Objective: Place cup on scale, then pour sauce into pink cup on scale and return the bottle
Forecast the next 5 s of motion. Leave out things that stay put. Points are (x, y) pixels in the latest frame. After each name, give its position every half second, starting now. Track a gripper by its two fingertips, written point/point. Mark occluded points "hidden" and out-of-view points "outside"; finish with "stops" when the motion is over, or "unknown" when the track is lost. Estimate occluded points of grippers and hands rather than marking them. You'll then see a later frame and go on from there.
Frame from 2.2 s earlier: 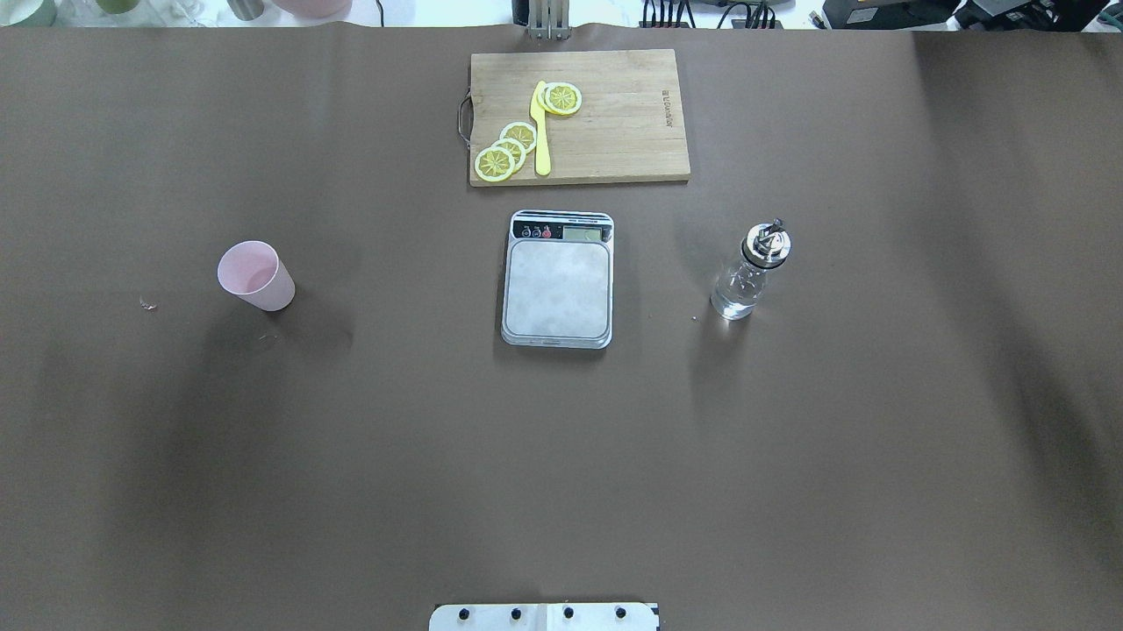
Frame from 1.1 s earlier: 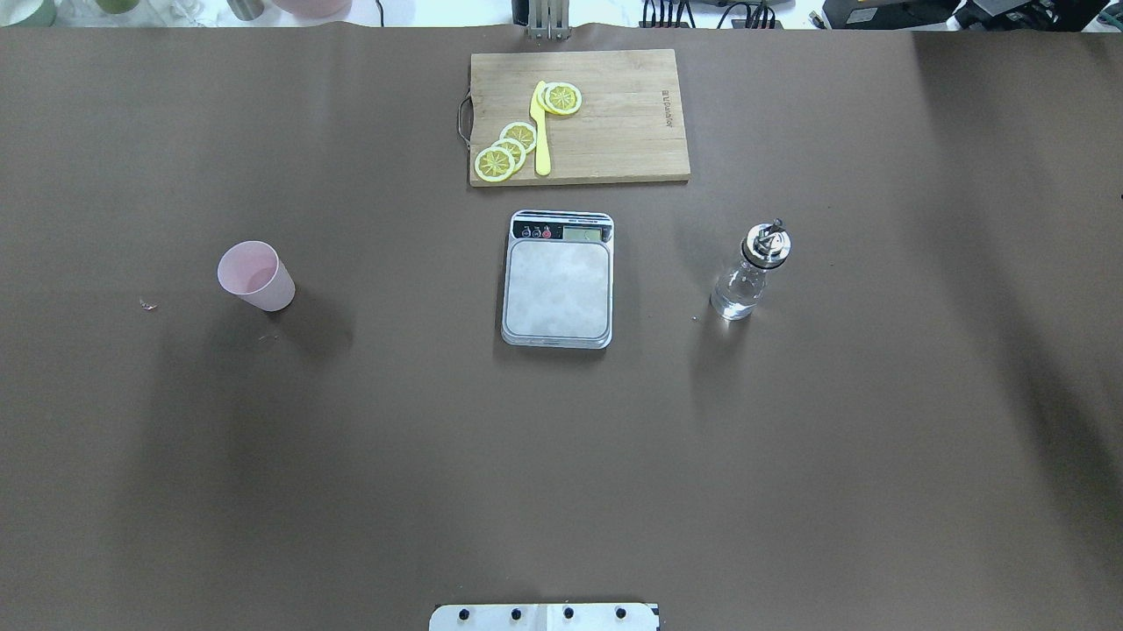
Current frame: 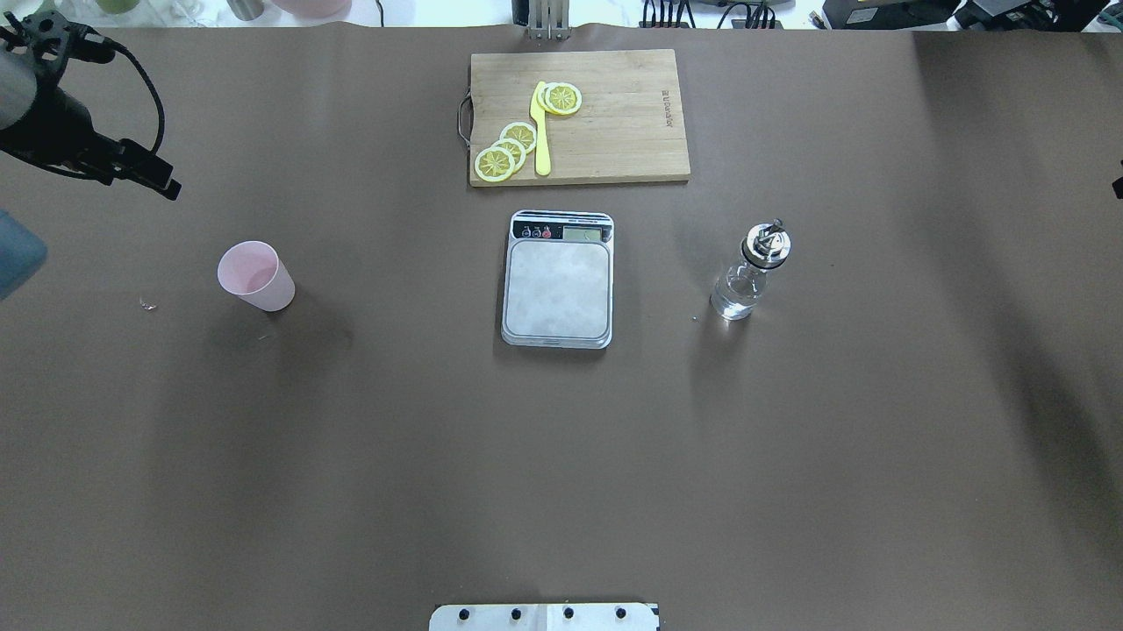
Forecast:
pink plastic cup: (256, 275) (256, 275) (256, 275) (256, 275) (256, 275) (256, 275) (256, 275) (260, 275) (293, 250) (344, 224) (459, 229)
robot's left gripper: (106, 172)/(167, 187) (153, 214)/(213, 227) (168, 230)/(228, 241) (187, 245)/(235, 252) (203, 255)/(239, 260) (210, 265)/(243, 270) (217, 269)/(241, 272) (229, 273)/(233, 274) (253, 257)/(255, 257) (315, 223)/(317, 223) (420, 231)/(421, 231)
robot's right gripper: (1118, 192)/outside (1117, 191)/outside (1109, 182)/outside (1097, 198)/outside (1093, 195)/outside (1085, 190)/outside (1062, 194)/outside stops

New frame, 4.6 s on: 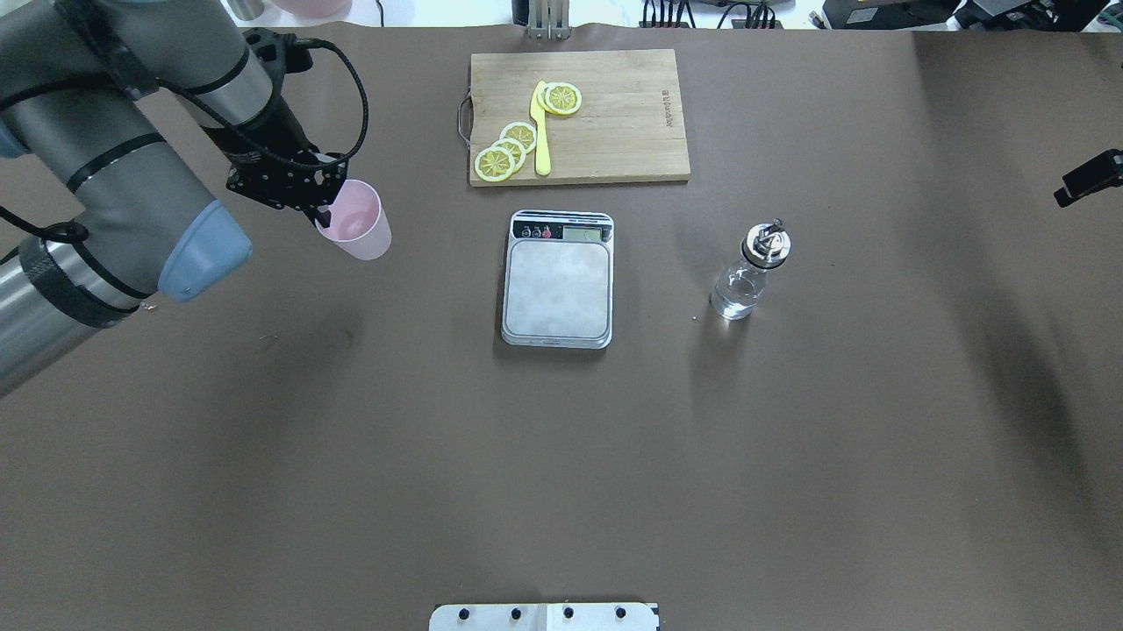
pink plastic cup: (354, 219) (487, 232) (519, 245) (539, 258) (556, 270) stops
robot's left gripper: (334, 220)/(336, 220) (441, 233)/(443, 233) (504, 244)/(506, 243) (521, 253)/(522, 252) (527, 269)/(528, 269) (530, 272)/(533, 271) (487, 252)/(547, 238) (367, 209)/(437, 196) (245, 158)/(318, 155) (200, 142)/(274, 143) (186, 142)/(260, 144)
robot's right gripper: (1060, 200)/outside (1060, 203)/outside (1061, 204)/outside (1062, 205)/outside (1060, 207)/outside (1057, 208)/(1120, 192) (1032, 189)/(1093, 168) (959, 207)/(1013, 177) (951, 221)/(1003, 190) (905, 249)/(953, 210) (833, 285)/(882, 239)

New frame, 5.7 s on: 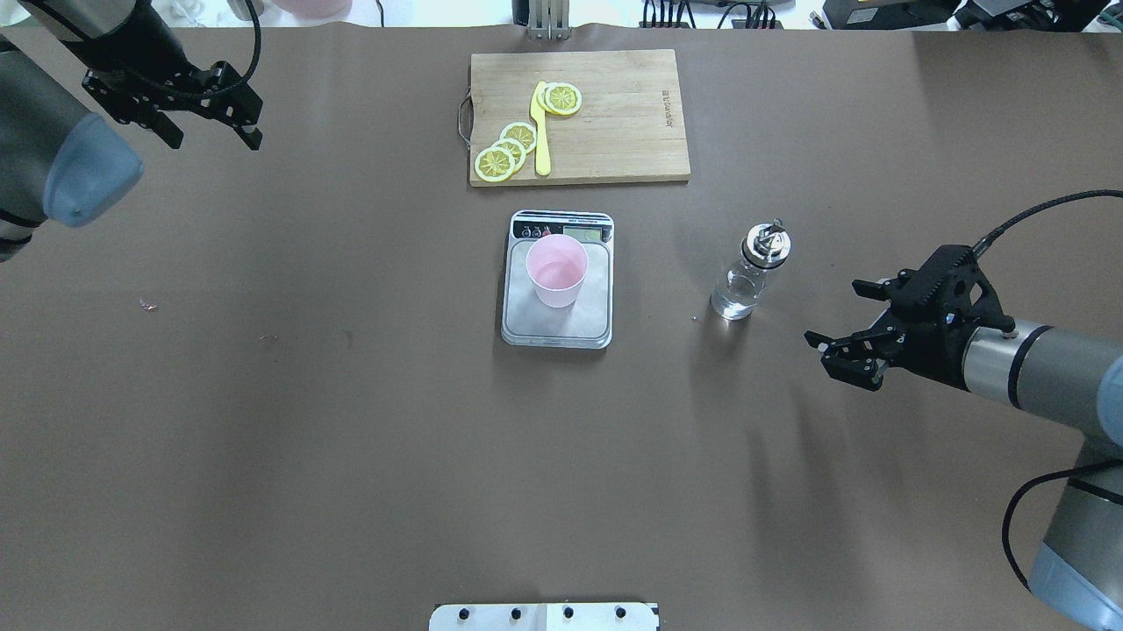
robot's right gripper: (800, 337)/(845, 290) (775, 325)/(825, 275) (765, 321)/(815, 272) (760, 320)/(808, 277) (747, 313)/(798, 272) (727, 315)/(779, 276) (731, 316)/(783, 277) (738, 316)/(789, 278) (729, 312)/(782, 276) stops

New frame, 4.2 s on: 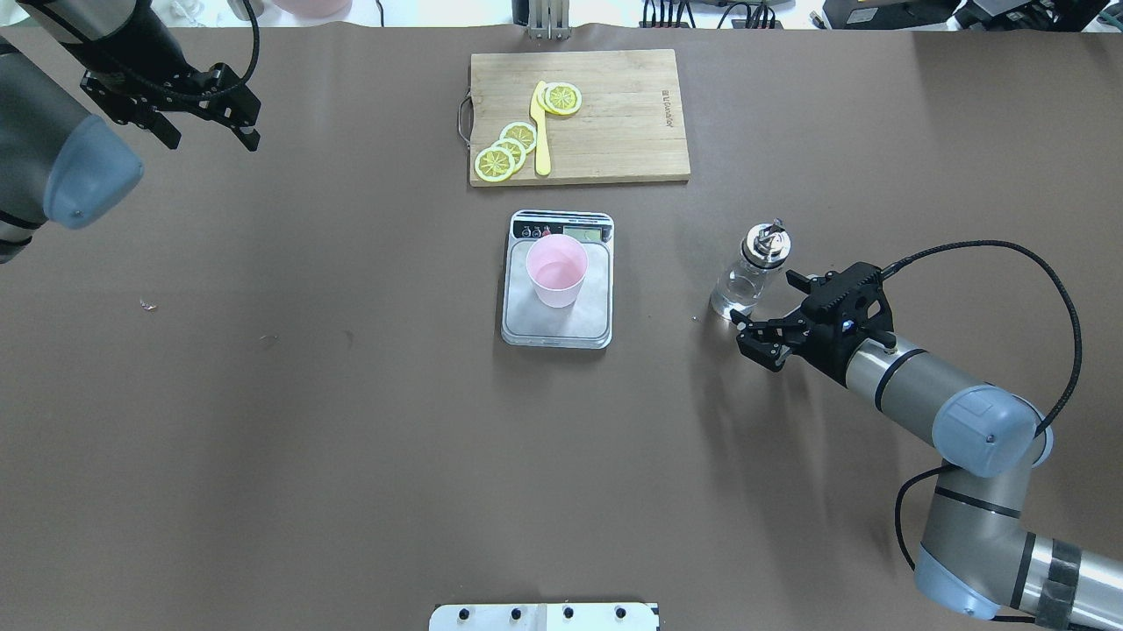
glass bottle with metal spout: (747, 273) (747, 273) (747, 273) (747, 273) (747, 273) (747, 273) (749, 271) (751, 268) (751, 267) (750, 261) (747, 247)
robot's right gripper: (730, 312)/(782, 277) (727, 312)/(778, 276) (724, 309)/(775, 274) (723, 307)/(774, 272) (719, 305)/(769, 271) (711, 299)/(761, 266) (716, 293)/(764, 261) (718, 288)/(755, 263) (718, 287)/(754, 263) (719, 283)/(755, 259) (710, 267)/(748, 242)

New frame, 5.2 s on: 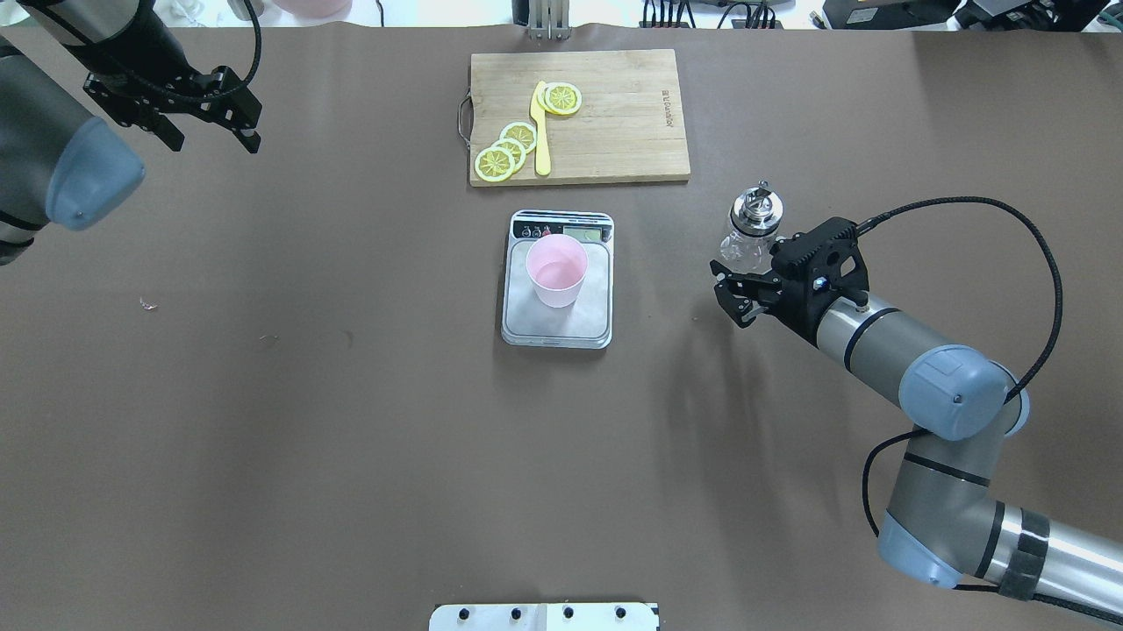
glass bottle with metal spout: (746, 242) (746, 229) (745, 217) (726, 201) (731, 200) (715, 196) (697, 196) (688, 207) (681, 208) (673, 210) (671, 212)
robot's left gripper: (182, 144)/(253, 146) (174, 145)/(244, 150) (113, 143)/(181, 157) (14, 149)/(76, 174) outside/(3, 182) outside outside outside outside stops
robot's right gripper: (711, 264)/(750, 239) (722, 256)/(765, 227) (734, 255)/(775, 218) (728, 232)/(762, 188) (734, 230)/(761, 182) (734, 225)/(755, 174) (720, 219)/(734, 171) (713, 226)/(722, 178) (710, 227)/(715, 179) (701, 228)/(703, 180) (706, 236)/(710, 189)

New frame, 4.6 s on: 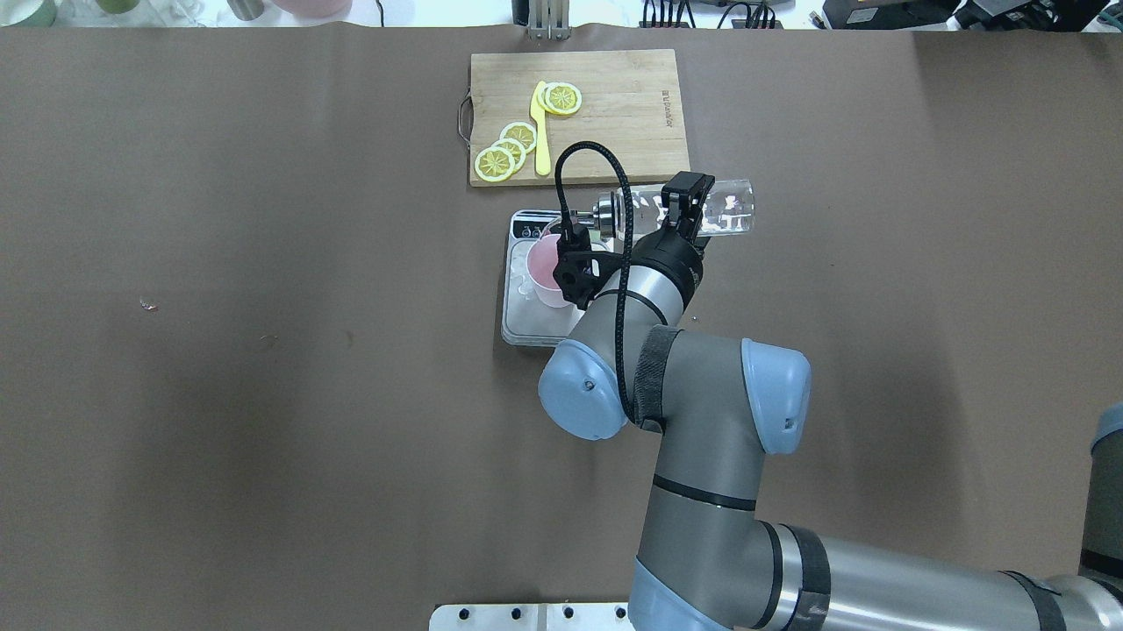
glass bottle with metal spout: (672, 210) (670, 212) (669, 213) (673, 204) (678, 194) (691, 207) (707, 208) (745, 220) (781, 226) (790, 228) (798, 235)
robot's right gripper: (700, 229)/(702, 181) (708, 238)/(714, 190) (699, 241)/(712, 193) (670, 234)/(701, 187) (684, 241)/(721, 197) (688, 246)/(730, 207) (687, 247)/(735, 216) (709, 255)/(755, 232) (742, 259)/(787, 236) (751, 261)/(795, 240) (759, 270)/(800, 249)

